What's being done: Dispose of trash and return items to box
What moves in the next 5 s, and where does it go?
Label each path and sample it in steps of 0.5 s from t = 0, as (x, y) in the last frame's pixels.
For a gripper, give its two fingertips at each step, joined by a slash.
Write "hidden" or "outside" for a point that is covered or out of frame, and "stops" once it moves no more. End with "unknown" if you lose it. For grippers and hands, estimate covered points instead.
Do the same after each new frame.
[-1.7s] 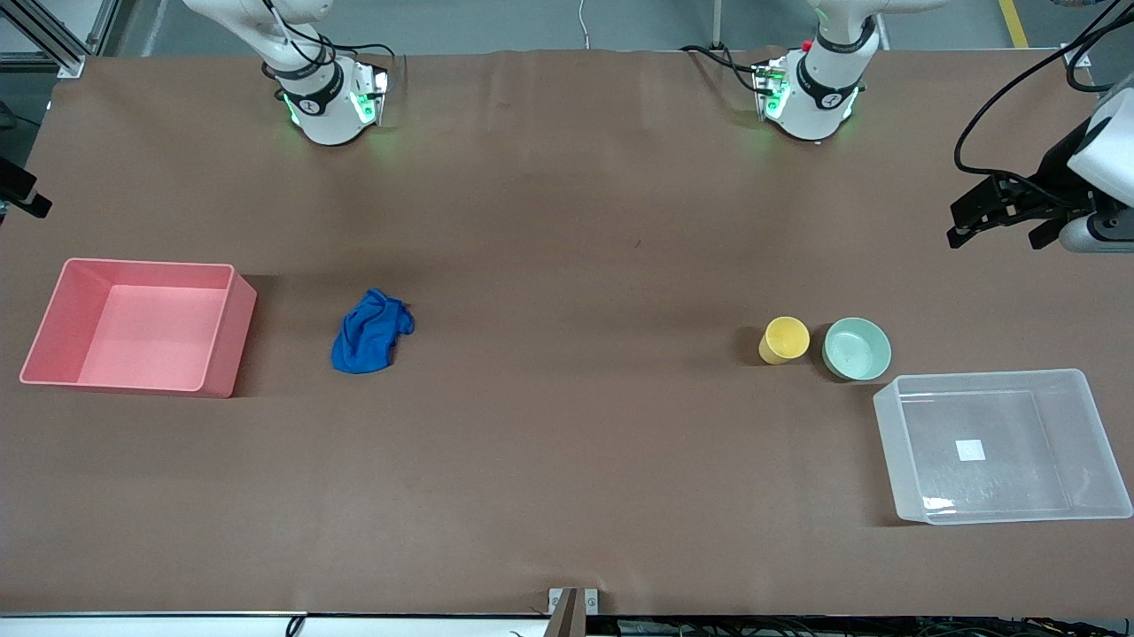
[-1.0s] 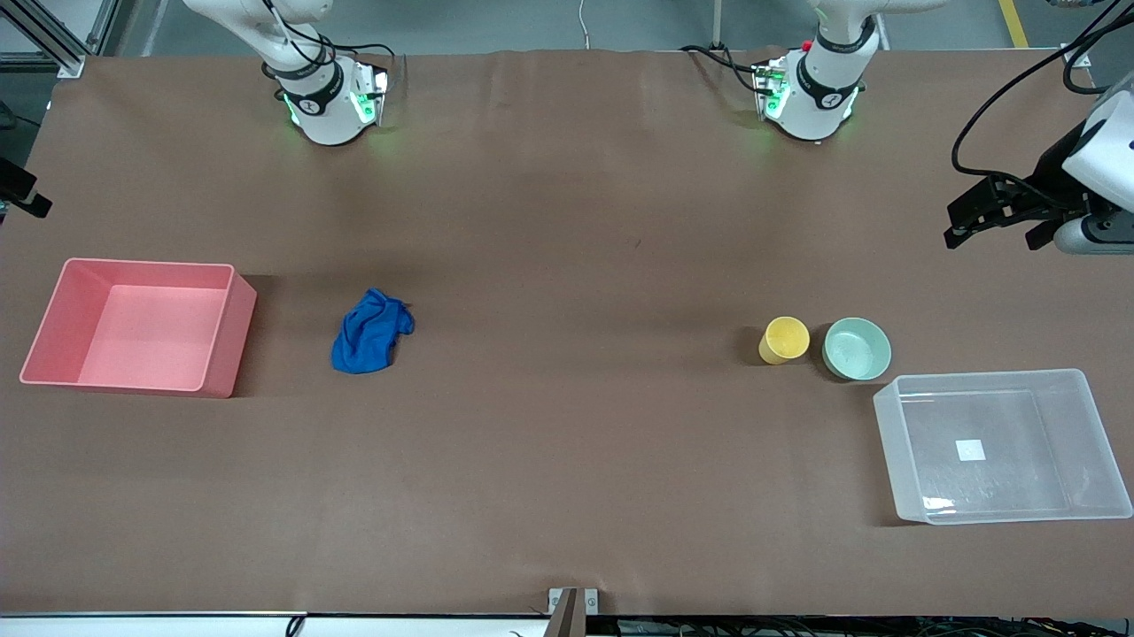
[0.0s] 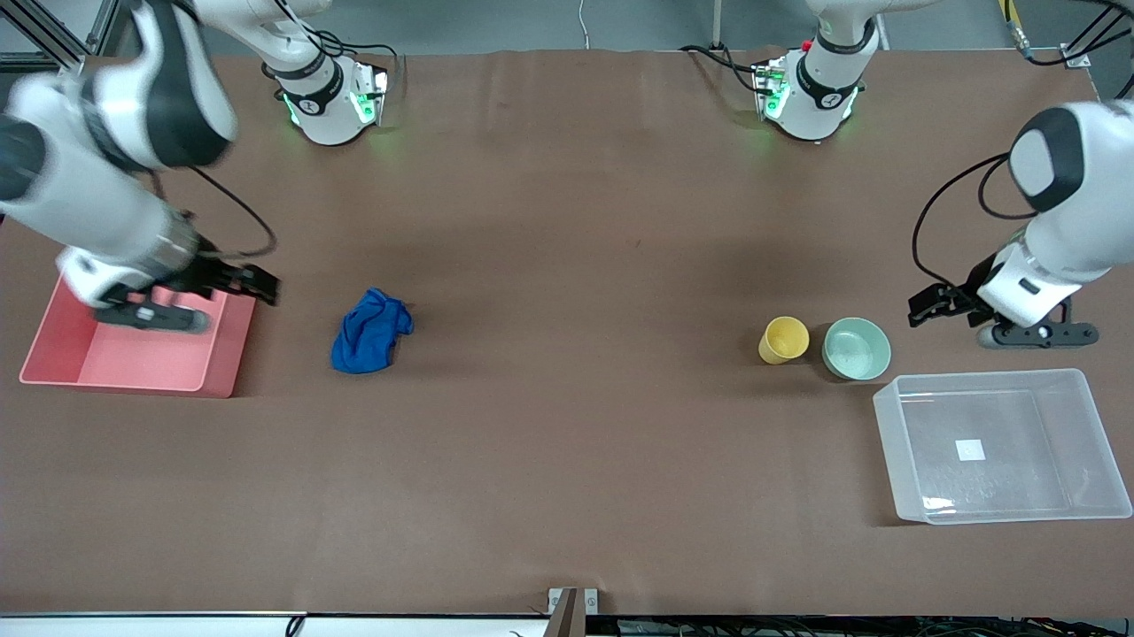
blue cloth: (370, 333) (370, 333) (359, 332) (340, 331) (320, 329) (230, 314) (127, 300) (148, 324) (167, 336) stops
mint green bowl: (856, 349) (856, 349) (857, 349) (858, 350) (859, 350) (902, 363) (955, 387) (961, 441) (954, 460) stops
robot's left gripper: (914, 321)/(969, 322) (894, 342)/(942, 342) (883, 347)/(925, 346) (874, 348)/(901, 349) (881, 352)/(883, 352) (911, 353)/(913, 353) (991, 392)/(993, 392) (985, 456)/(987, 456) (981, 468)/(982, 468) (981, 468)/(990, 470) (1004, 454)/(1057, 464)
robot's right gripper: (205, 289)/(264, 294) (319, 322)/(367, 326) (343, 322)/(384, 325) (359, 325)/(367, 326) (334, 316)/(340, 317) (178, 289)/(185, 291) (98, 279)/(105, 279) (127, 309)/(134, 309) (120, 320)/(149, 317) (67, 307)/(126, 311) (7, 224)/(77, 236)

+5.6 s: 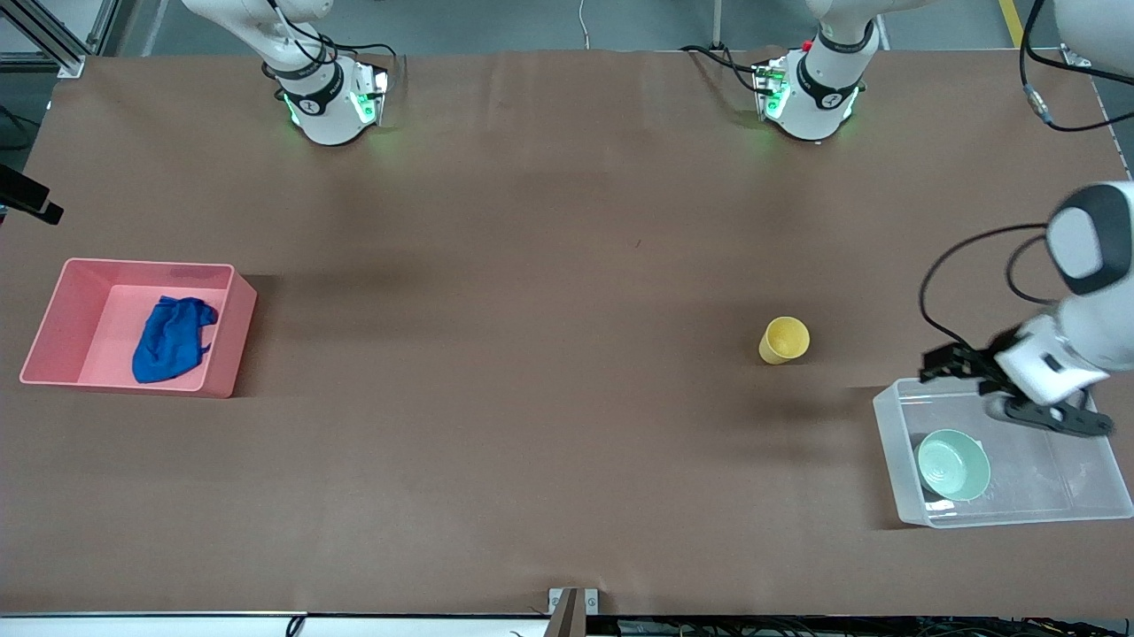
yellow cup: (783, 340) (783, 340) (783, 340) (793, 351) (827, 375) (945, 424) (968, 446) (968, 460) stops
robot's left gripper: (926, 380)/(980, 392) (831, 341)/(880, 349) (785, 340)/(827, 348) (783, 347)/(793, 349) (834, 381)/(836, 381) (971, 438)/(973, 439) (992, 460)/(994, 460) (981, 467)/(992, 470) (999, 467)/(1056, 480) (989, 374)/(1055, 383) (964, 286)/(1038, 299)

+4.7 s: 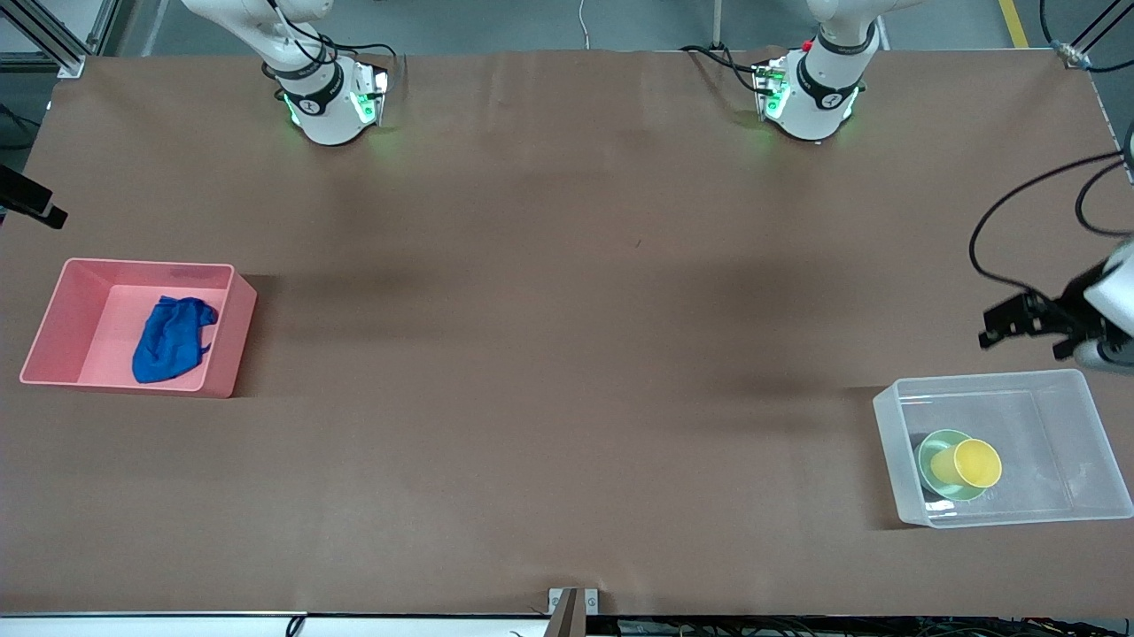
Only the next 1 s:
robot's left gripper: (983, 340)/(1050, 351) (980, 256)/(1058, 269) (989, 213)/(1066, 220)

